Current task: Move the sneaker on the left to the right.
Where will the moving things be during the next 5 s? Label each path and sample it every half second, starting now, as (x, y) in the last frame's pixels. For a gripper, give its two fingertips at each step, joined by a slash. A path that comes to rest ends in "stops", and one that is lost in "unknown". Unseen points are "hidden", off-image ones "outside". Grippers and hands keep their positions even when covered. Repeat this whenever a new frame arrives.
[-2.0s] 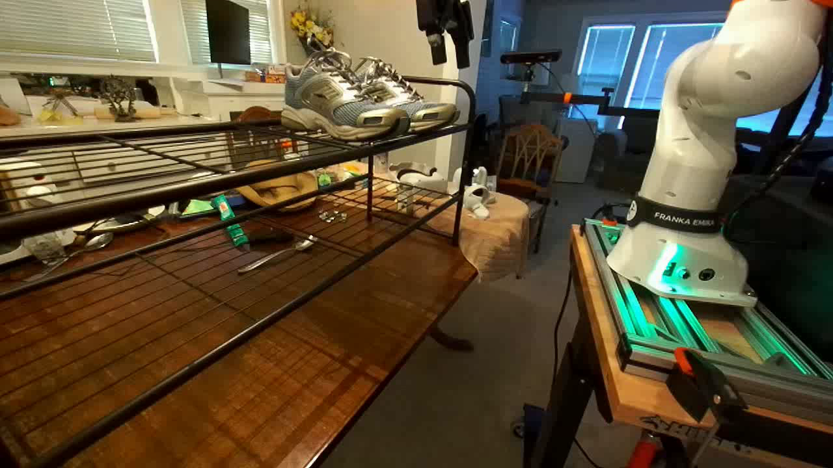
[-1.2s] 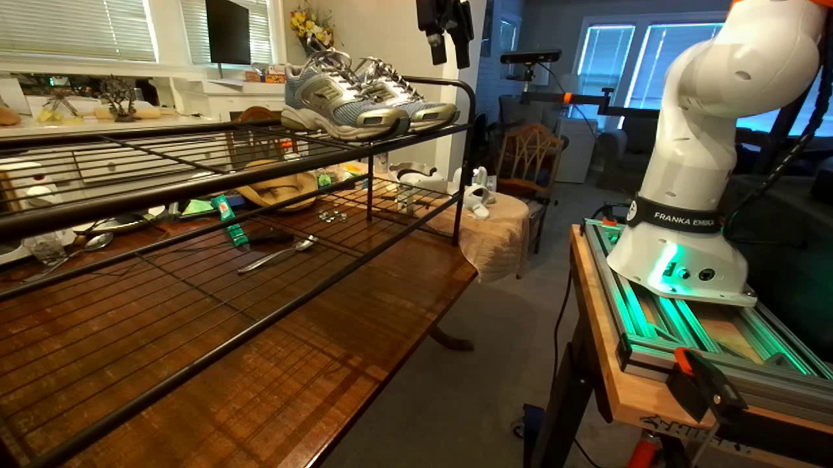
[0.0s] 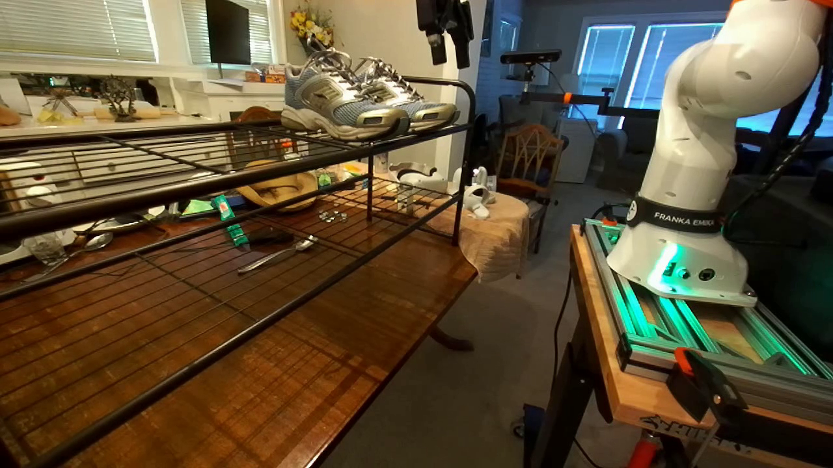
gripper: (463, 68)/(442, 66) (463, 68)/(442, 66) (463, 68)/(442, 66) (463, 68)/(442, 66) (463, 68)/(442, 66) (450, 69)/(428, 66) (392, 59)/(366, 51) (342, 61)/(317, 49) (317, 68)/(294, 56) (311, 74)/(290, 64) (302, 84)/(291, 80)

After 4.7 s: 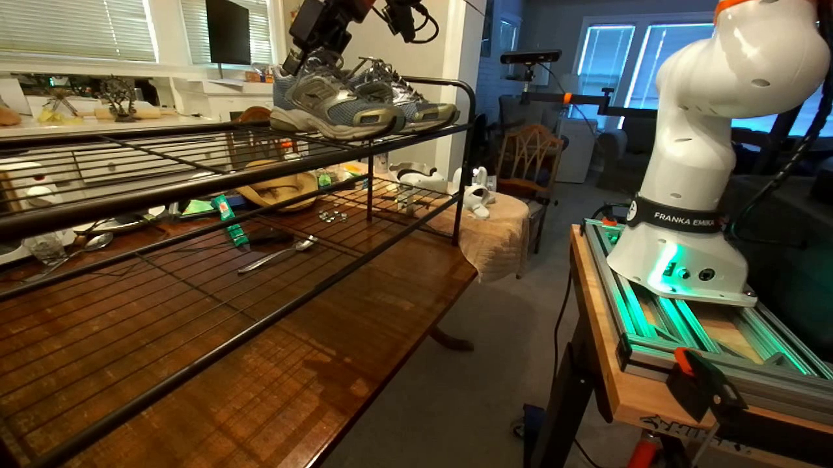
silver and blue sneaker: (331, 105) (331, 105) (328, 95) (322, 68) (316, 42) (338, 12) (375, 3) (407, 7) (419, 29) (431, 50) (435, 67)
gripper: (307, 81)/(290, 74) (299, 85)/(292, 83) (294, 83)/(290, 82) (288, 65)/(284, 63) (278, 20)/(274, 17) outside outside outside (388, 11)/(386, 10) (399, 38)/(398, 37) (404, 53)/(403, 52)

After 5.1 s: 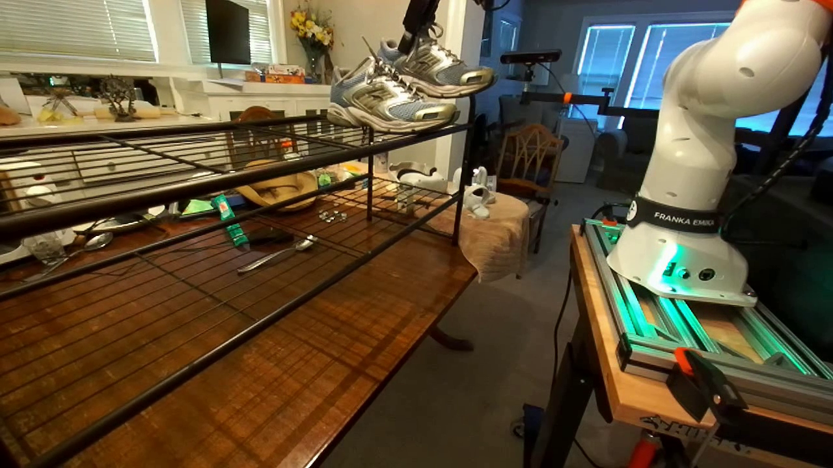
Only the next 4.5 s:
silver and blue sneaker: (435, 69) (432, 77) (431, 81) (427, 87) (424, 93) stops
gripper: (403, 54)/(402, 53) (401, 62)/(400, 60) (402, 64)/(401, 63) (399, 73)/(397, 72) (395, 84)/(393, 83) (389, 64)/(378, 57) (405, 50)/(383, 45) (412, 33)/(388, 28) (416, 15)/(393, 8) outside

